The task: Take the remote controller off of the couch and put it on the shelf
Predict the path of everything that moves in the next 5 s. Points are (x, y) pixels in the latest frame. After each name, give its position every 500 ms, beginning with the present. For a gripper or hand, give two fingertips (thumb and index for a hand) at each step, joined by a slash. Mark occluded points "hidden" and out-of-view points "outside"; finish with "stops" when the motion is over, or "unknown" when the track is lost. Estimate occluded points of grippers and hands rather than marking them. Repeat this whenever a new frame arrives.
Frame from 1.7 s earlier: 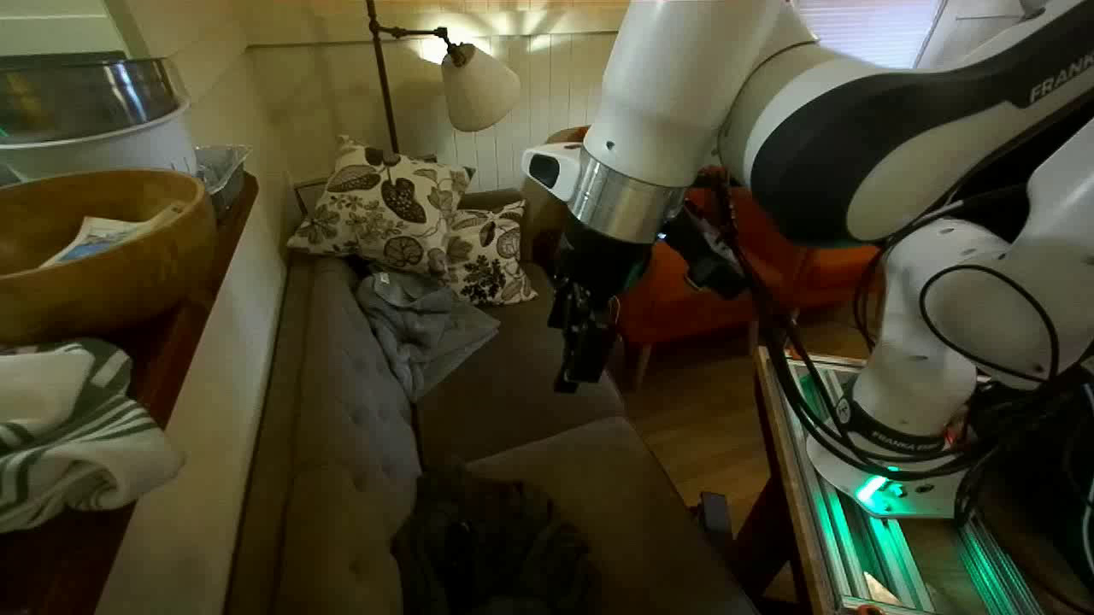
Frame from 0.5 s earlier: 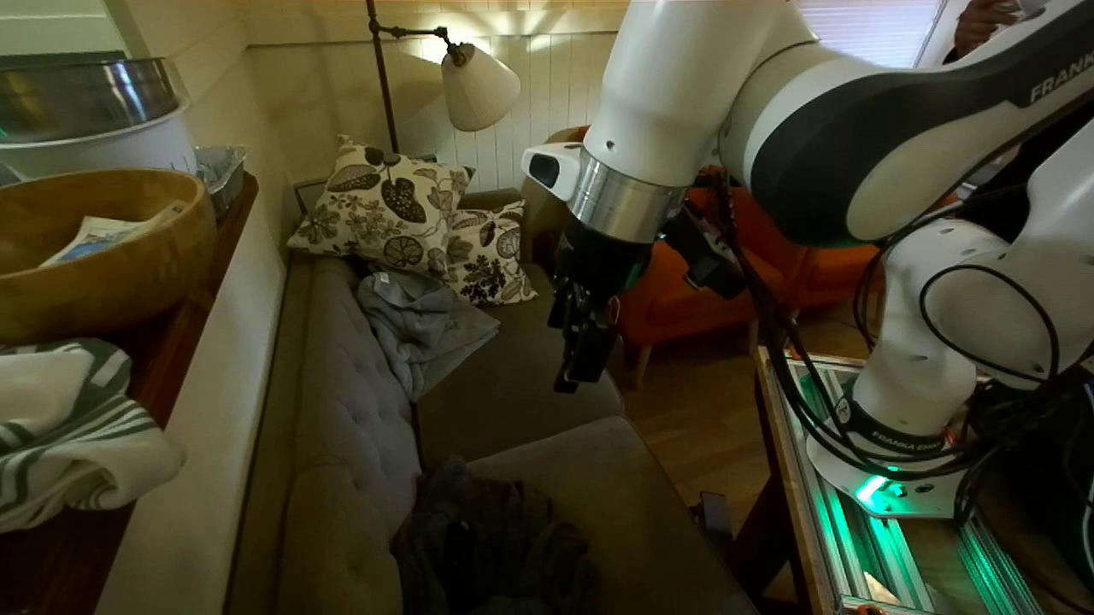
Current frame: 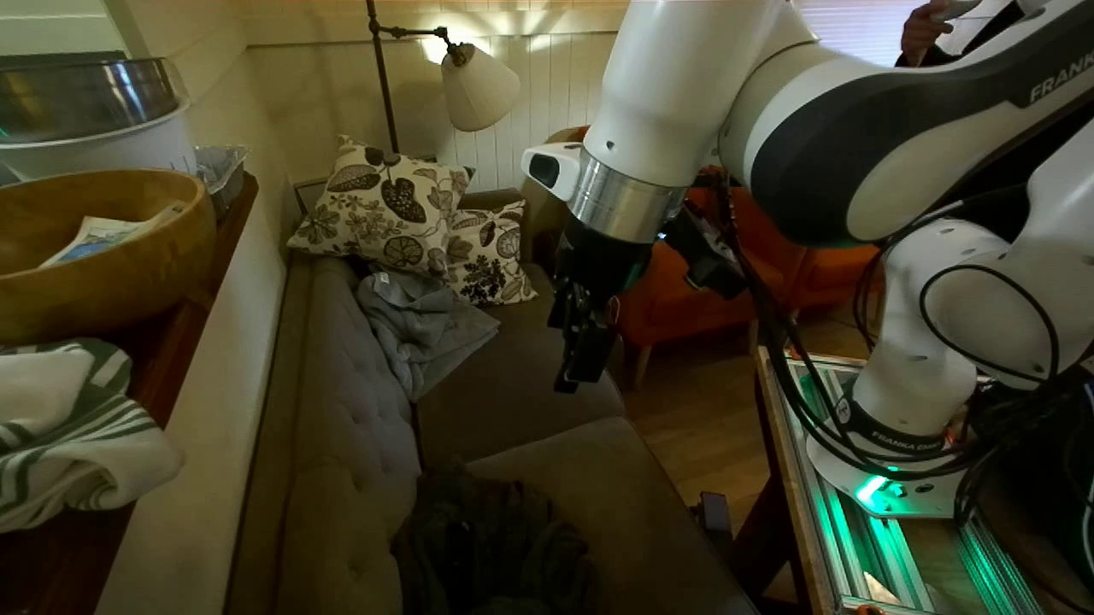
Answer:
white VR controller: (950, 7) hidden hidden (893, 192) hidden hidden hidden (959, 212) (970, 181) (990, 124) (1005, 75)
human hand: (945, 5)/(933, 15) outside outside (897, 185)/(881, 194) outside outside outside (954, 205)/(944, 214) (962, 177)/(950, 186) (977, 124)/(961, 135) (988, 78)/(969, 90)
gripper: (554, 326)/(561, 385) (551, 331)/(548, 388) (539, 402)/(522, 456) (546, 431)/(523, 476) (525, 449)/(488, 482) (521, 458)/(481, 488) (509, 496)/(463, 514) (497, 519)/(452, 533) (486, 532)/(443, 548) (481, 540)/(436, 558) (485, 562)/(439, 577)

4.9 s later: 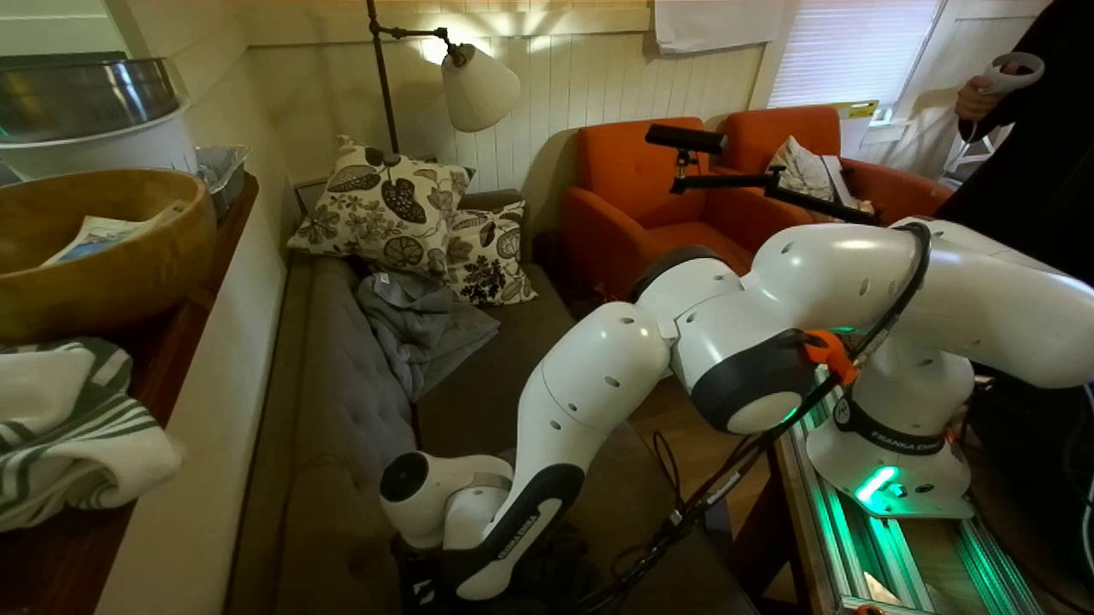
black remote controller: hidden hidden hidden hidden hidden (457, 530) (466, 497) (478, 447) (495, 434) (514, 414) (498, 389)
white VR controller: (1007, 75) (993, 72) (982, 68) (989, 45) (988, 3) hidden hidden hidden hidden (992, 39) (936, 49)
human hand: (990, 79)/(971, 91) (973, 76)/(957, 89) (960, 71)/(946, 85) (970, 47)/(953, 60) (981, 2)/(964, 9) outside outside outside outside (982, 52)/(959, 61) (943, 58)/(915, 66)
gripper: (483, 557)/(438, 572) (492, 577)/(445, 590) (489, 560)/(444, 566) (472, 554)/(450, 557) (471, 552)/(456, 555) (480, 529)/(464, 529) (504, 485)/(488, 485) (495, 428)/(479, 425) (530, 420)/(515, 412) (541, 418)/(527, 409) (522, 389)/(509, 378)

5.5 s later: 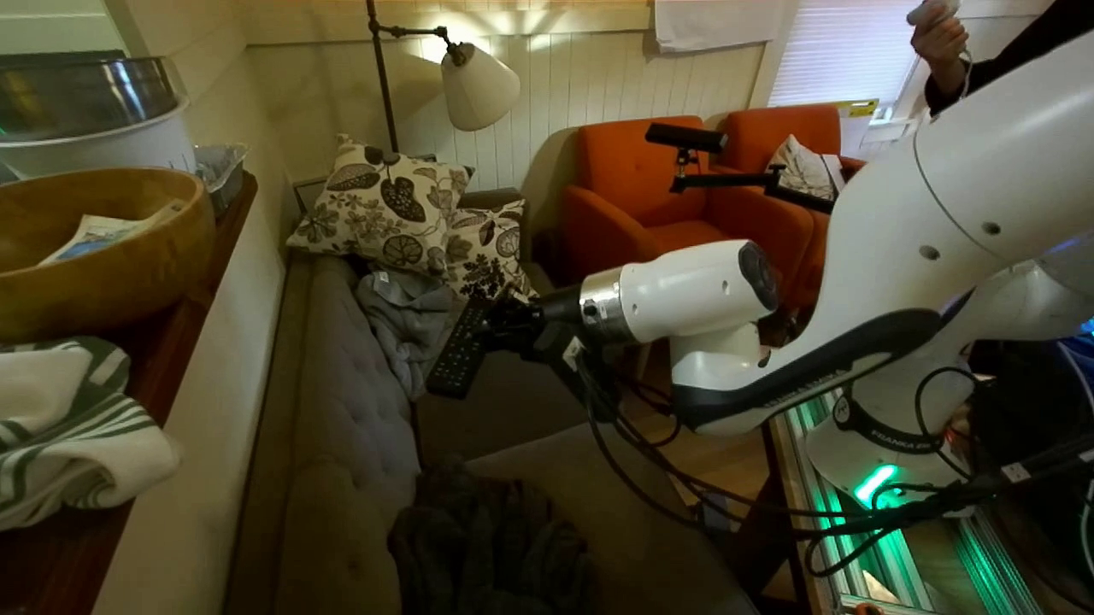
black remote controller: (465, 345) (428, 328) (385, 310) (334, 291) (234, 292) (194, 306) (152, 263) (134, 262) (88, 237) (45, 297) (10, 347)
white VR controller: (932, 12) hidden hidden hidden hidden (955, 87) (1012, 106) hidden hidden hidden hidden
human hand: (945, 15)/(918, 27) outside outside outside (946, 103)/(925, 115) (953, 96)/(930, 110) (1015, 106)/(993, 118) outside outside outside outside
gripper: (488, 350)/(476, 337) (446, 328)/(433, 314) (440, 316)/(427, 303) (364, 287)/(349, 268) (250, 282)/(222, 253) (242, 299)/(214, 271) (225, 263)/(199, 231) (216, 282)/(189, 251) (169, 236)/(145, 196) (125, 324)/(94, 287) (70, 351)/(33, 317)

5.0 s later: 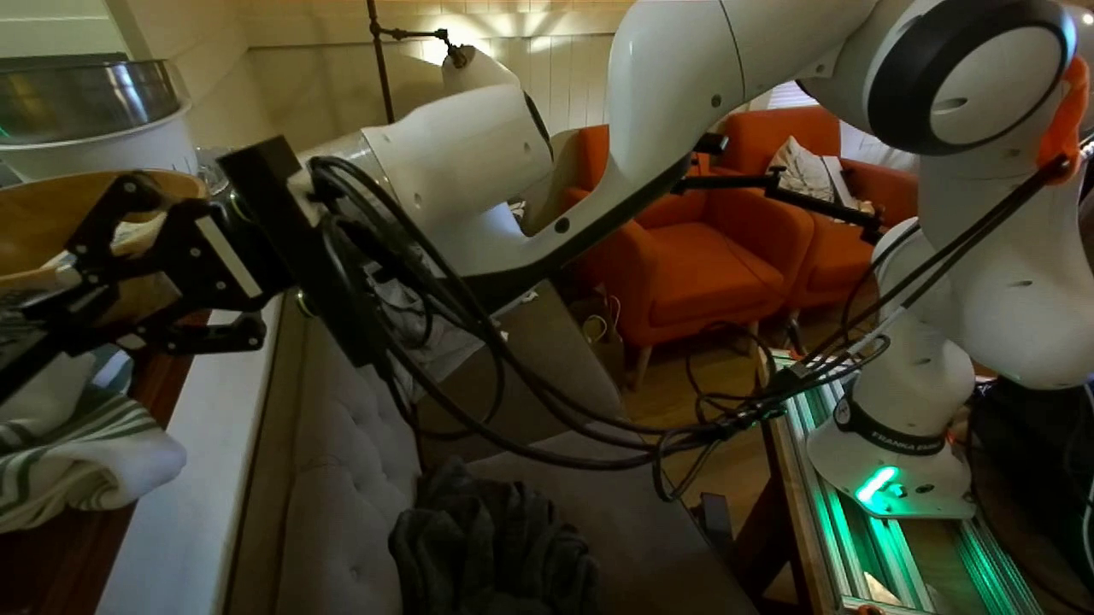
gripper: (70, 351)/(33, 317) (80, 407)/(38, 382) (60, 490)/(12, 476) outside outside outside outside outside outside outside outside

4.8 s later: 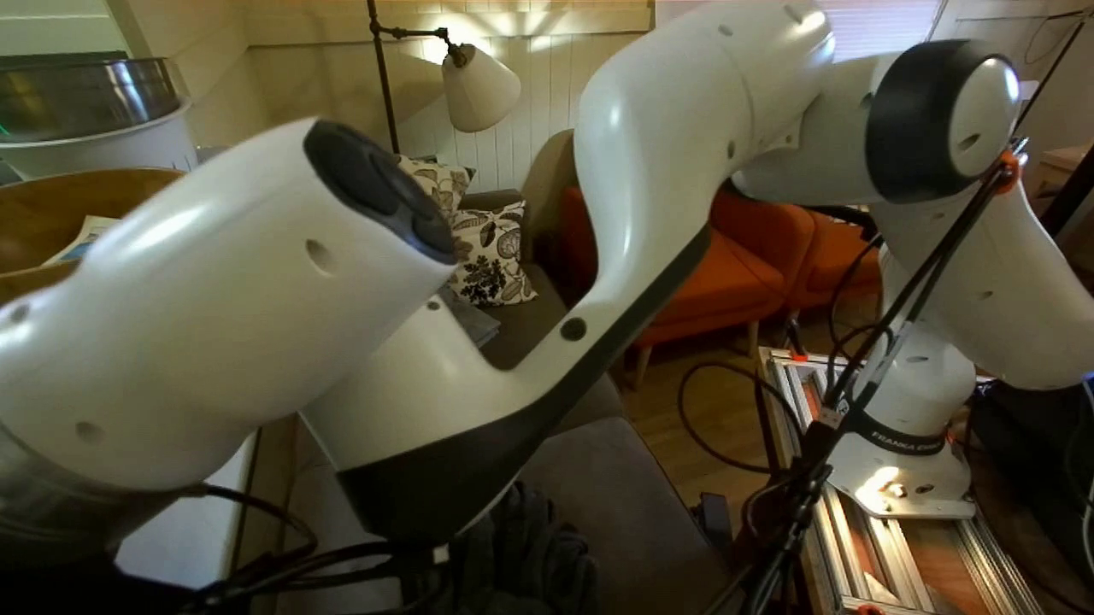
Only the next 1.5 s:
gripper: outside (76, 374)/outside (312, 343)/(182, 303) (362, 332)/(253, 302)

